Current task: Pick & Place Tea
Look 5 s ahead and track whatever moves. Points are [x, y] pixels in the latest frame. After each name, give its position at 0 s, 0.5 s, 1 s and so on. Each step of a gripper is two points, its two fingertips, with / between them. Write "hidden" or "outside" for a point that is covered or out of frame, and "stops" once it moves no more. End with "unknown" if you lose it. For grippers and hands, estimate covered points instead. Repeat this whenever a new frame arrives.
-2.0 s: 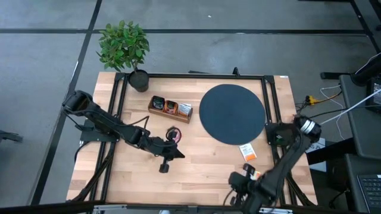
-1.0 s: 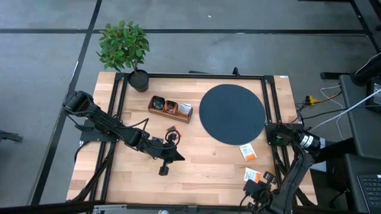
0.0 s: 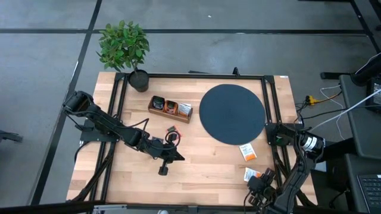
white and orange tea packet: [252, 175] [252, 175] [252, 171] [248, 169] [236, 165] [224, 161] [215, 149] [209, 136] [206, 131] stops
robot's left gripper: [185, 159]/[185, 160] [185, 159]/[185, 159] [185, 159]/[185, 159] [185, 159]/[185, 159] [186, 159]/[186, 160] [191, 154]/[191, 155] [193, 147]/[194, 150] [193, 141]/[195, 143] [195, 135]/[198, 135] [200, 131]/[203, 131] [200, 133]/[202, 133]
robot's right gripper: [254, 185]/[259, 178] [255, 182]/[259, 175] [255, 178]/[257, 175] [252, 177]/[252, 177] [247, 178]/[247, 178] [232, 167]/[232, 167] [222, 154]/[222, 154] [216, 141]/[216, 141] [213, 134]/[213, 134] stops

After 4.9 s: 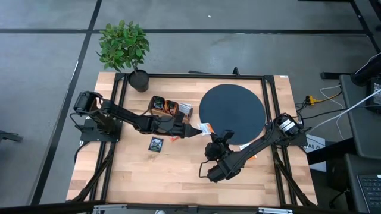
white and orange tea packet: [205, 129] [205, 128] [204, 127] [204, 126] [203, 125] [204, 125] [204, 125] [201, 123] [191, 117] [183, 112] hidden
robot's left gripper: [200, 132]/[202, 132] [199, 134]/[202, 134] [199, 127]/[202, 127] [199, 126]/[202, 125] [199, 124]/[202, 124] [201, 126]/[201, 126] [202, 125]/[202, 125] [198, 126]/[198, 126] [186, 120]/[186, 120] [178, 116]/[178, 116] [176, 111]/[176, 111]
robot's right gripper: [212, 133]/[212, 133] [212, 132]/[212, 132] [212, 132]/[212, 132] [209, 129]/[209, 129] [209, 129]/[209, 129] [209, 129]/[209, 129] [215, 133]/[217, 130] [222, 137]/[223, 136] [217, 144]/[217, 144] [215, 142]/[215, 142] [213, 136]/[213, 136]

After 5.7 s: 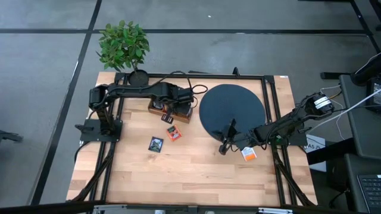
robot's left gripper: [178, 109]/[178, 109] [179, 112]/[179, 112] [179, 109]/[179, 109] [182, 106]/[181, 109] [181, 100]/[180, 102] [179, 100]/[179, 100] [182, 118]/[182, 118] [182, 128]/[182, 128] [182, 131]/[182, 132] stops
robot's right gripper: [212, 132]/[212, 132] [212, 132]/[212, 132] [212, 133]/[212, 132] [212, 133]/[212, 132] [212, 133]/[212, 132] [212, 133]/[212, 132] [215, 139]/[215, 138] [231, 147]/[231, 146] [248, 158]/[248, 158] [251, 158]/[251, 158] [251, 158]/[251, 158]

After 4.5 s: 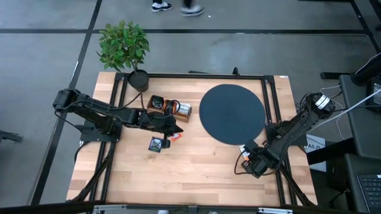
white and orange tea packet: [248, 152] [247, 152] [244, 153] [233, 152] [221, 149] [214, 146] [209, 146] [204, 146] stops
robot's left gripper: [183, 131]/[183, 131] [183, 131]/[183, 131] [183, 131]/[183, 131] [184, 131]/[184, 132] [185, 131]/[186, 135] [194, 134]/[196, 139] [194, 138]/[197, 142] [193, 140]/[196, 144] [192, 139]/[195, 143] [195, 142]/[198, 146] [195, 141]/[198, 145]
robot's right gripper: [251, 158]/[251, 158] [251, 158]/[251, 158] [248, 158]/[248, 158] [238, 157]/[238, 157] [226, 152]/[226, 152] [220, 150]/[220, 150] [214, 150]/[214, 150] [210, 149]/[210, 149] stops

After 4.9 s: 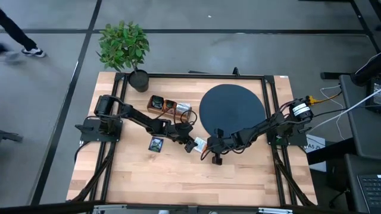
white and orange tea packet: [202, 146] [201, 146] [201, 145] [201, 149] [190, 141] [176, 128] [169, 118] [169, 111] [179, 111] hidden hidden
robot's left gripper: [195, 141]/[198, 145] [194, 142]/[197, 145] [196, 144]/[197, 146] [197, 148]/[197, 148] [188, 141]/[188, 141] [170, 126]/[170, 127] [166, 115]/[166, 115] [166, 109]/[166, 109] [174, 110]/[174, 110] [179, 111]/[179, 111] [180, 110]/[180, 110]
robot's right gripper: [208, 149]/[208, 149] [207, 149]/[207, 148] [206, 148]/[206, 148] [211, 144]/[211, 144] [212, 140]/[212, 140] [211, 137]/[211, 137] stops

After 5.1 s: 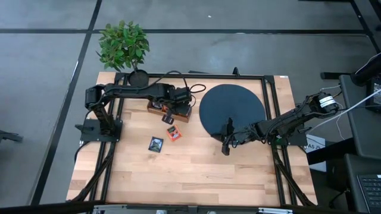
robot's left gripper: [180, 110]/[180, 110] [180, 111]/[180, 111] [180, 111]/[180, 112] [181, 106]/[180, 109] [181, 109]/[181, 109] [181, 118]/[181, 118] [180, 117]/[180, 117] [182, 111]/[182, 111] [180, 107]/[180, 107] [169, 114]/[169, 114] [164, 128]/[164, 128]

